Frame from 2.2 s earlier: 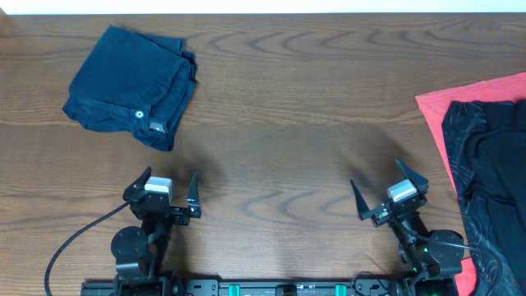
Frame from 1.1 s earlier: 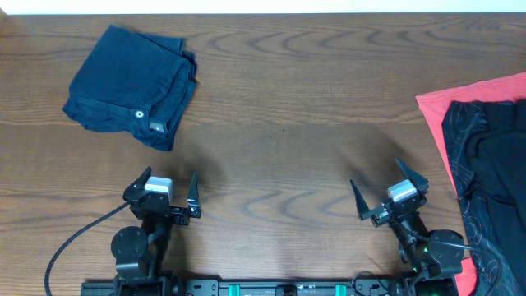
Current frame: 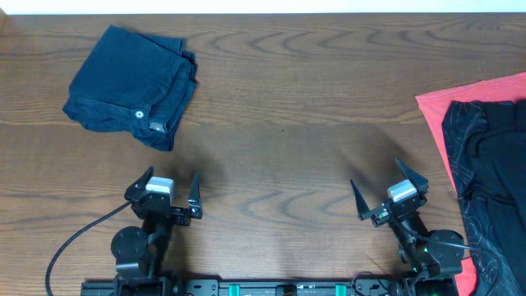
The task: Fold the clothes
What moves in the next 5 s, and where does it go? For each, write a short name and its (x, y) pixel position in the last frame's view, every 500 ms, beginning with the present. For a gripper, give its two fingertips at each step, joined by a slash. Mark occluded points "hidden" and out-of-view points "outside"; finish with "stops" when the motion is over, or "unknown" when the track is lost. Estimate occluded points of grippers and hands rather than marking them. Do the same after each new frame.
black T-shirt: (503, 177) (503, 177) (503, 177) (503, 177) (503, 177) (503, 177) (479, 177) (448, 177) (404, 169) (398, 169) (398, 169)
robot's left gripper: (153, 169)/(196, 175) (187, 172)/(223, 190) (187, 157)/(222, 170) (183, 153)/(218, 154) (182, 156)/(217, 157) (182, 155)/(217, 157) (182, 155)/(217, 157) (182, 155)/(217, 157) (184, 153)/(219, 156) (249, 142)/(278, 156) (290, 157)/(309, 170)
robot's right gripper: (351, 181)/(393, 160) (347, 183)/(387, 158) (354, 155)/(394, 142) (354, 128)/(390, 134) (487, 153)/(504, 188) (474, 190)/(476, 194) (449, 134)/(449, 134) (345, 138)/(345, 138) (299, 135)/(320, 135) (371, 108)/(394, 120) (369, 115)/(394, 127)

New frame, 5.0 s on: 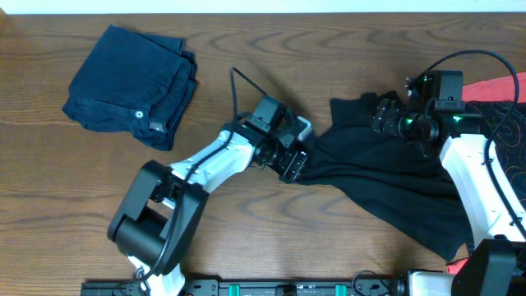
black T-shirt: (398, 169) (379, 175) (341, 185) (343, 184) (349, 179) (349, 179) (349, 179) (349, 179) (348, 179) (339, 179) (324, 180)
robot's left gripper: (290, 157)/(309, 170) (234, 199)/(235, 199) (209, 196)/(212, 197) (206, 195)/(210, 196) (202, 193)/(205, 193) (225, 156)/(253, 159) (229, 164)/(257, 169) (216, 190)/(244, 194) (227, 188)/(245, 187) (222, 181)/(222, 181) (194, 174)/(195, 174)
robot's right gripper: (369, 115)/(394, 127) (374, 115)/(402, 127) (357, 112)/(379, 118) (375, 132)/(375, 132) (419, 91)/(436, 99) (358, 116)/(378, 121) (356, 118)/(374, 124) (376, 97)/(397, 104) (374, 111)/(395, 120) (383, 132)/(405, 142) (347, 147)/(368, 153)

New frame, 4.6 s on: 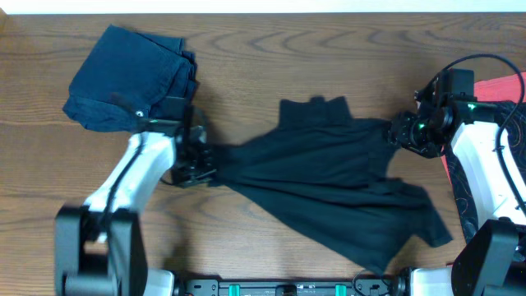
black T-shirt: (337, 179) (321, 180) (321, 179) (324, 173) (323, 172) (322, 170) (316, 151) (309, 125) (311, 125) (311, 125) (312, 115)
robot's left gripper: (211, 178)/(212, 177) (194, 174)/(195, 174) (192, 176)/(193, 176) (191, 176)/(192, 176) (191, 175)/(192, 174) (192, 174)/(192, 173) (194, 169)/(195, 169) (195, 165)/(196, 165) stops
robot's right gripper: (384, 134)/(404, 143) (342, 154)/(360, 157) (369, 132)/(369, 132) (358, 67)/(370, 70) (368, 126)/(389, 134) (359, 127)/(364, 127) (357, 61)/(357, 61) (351, 108)/(381, 116) (347, 186)/(376, 198) (345, 205)/(350, 208) (378, 167)/(378, 167)

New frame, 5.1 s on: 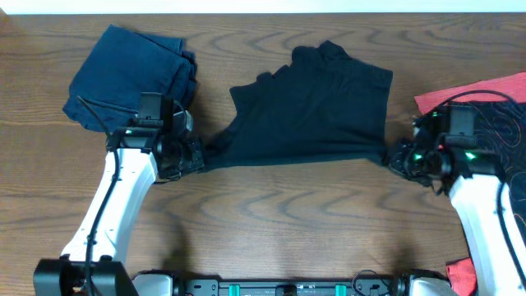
black T-shirt: (312, 113) (279, 155) (286, 181) (325, 97) (323, 55) (314, 90) (306, 123) stops
robot's left gripper: (202, 160)/(203, 160) (180, 116)/(181, 116) (134, 137)/(136, 137) (184, 2)/(185, 2) (182, 37)/(183, 38) (209, 135)/(212, 135) (206, 179)/(215, 179) (202, 154)/(221, 157) (197, 163)/(218, 166) (201, 187)/(202, 187) (193, 195)/(206, 195)
robot's right gripper: (386, 157)/(386, 157) (428, 129)/(428, 129) (494, 112)/(494, 112) (485, 5)/(485, 5) (495, 37)/(495, 37) (426, 137)/(426, 137) (430, 168)/(434, 171) (412, 145)/(430, 155) (399, 166)/(416, 179) (418, 191)/(418, 191) (433, 170)/(444, 184)

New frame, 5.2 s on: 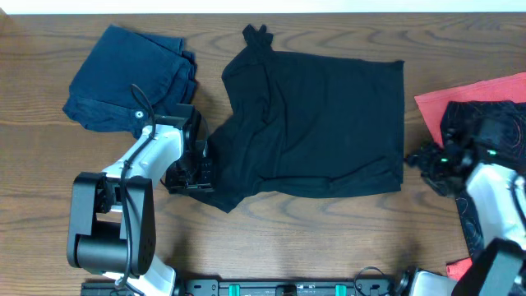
black T-shirt: (302, 125) (302, 125) (306, 129) (325, 139) (327, 141) (324, 145) (318, 148) (317, 151) (318, 151) (314, 154) (300, 162)
robot's left gripper: (189, 193)/(211, 192) (195, 188)/(217, 186) (198, 191)/(214, 189) (195, 194)/(219, 192) (220, 186)/(233, 185) (206, 214)/(206, 214) (190, 212)/(191, 212) (186, 206)/(212, 196) (206, 163)/(229, 160) (204, 186)/(204, 185) (173, 191)/(193, 183)
robot's right gripper: (405, 158)/(423, 176) (383, 165)/(392, 173) (400, 181)/(400, 181) (440, 200)/(440, 200) (441, 199)/(441, 199) (440, 198)/(440, 198) (439, 202)/(439, 202) (441, 196)/(451, 206) (430, 175)/(441, 185) (409, 135)/(420, 141) (396, 127)/(407, 133)

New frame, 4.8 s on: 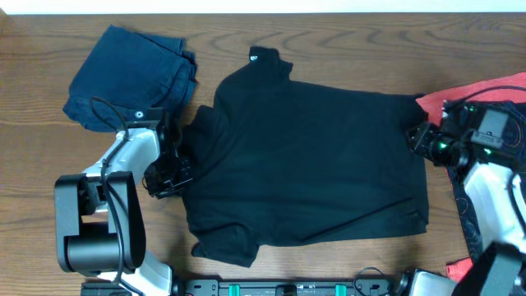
black T-shirt: (300, 162) (300, 162) (314, 165) (317, 166) (311, 166) (311, 167) (311, 167) (311, 167) (311, 155) stops
robot's left gripper: (179, 195)/(183, 193) (175, 158)/(199, 151) (199, 136)/(225, 135) (208, 132)/(223, 133) (198, 136)/(207, 135) (179, 141)/(199, 138) (195, 133)/(213, 130) (207, 144)/(227, 141) (210, 140)/(235, 136) (211, 141)/(236, 137) (208, 151)/(234, 148)
robot's right gripper: (404, 131)/(414, 137) (401, 139)/(401, 139) (433, 156)/(435, 158) (417, 127)/(421, 131) (403, 136)/(404, 136) (419, 141)/(421, 142) (422, 108)/(425, 109) (390, 113)/(390, 113) (355, 78)/(356, 80) (423, 113)/(433, 123) (415, 166)/(425, 175)

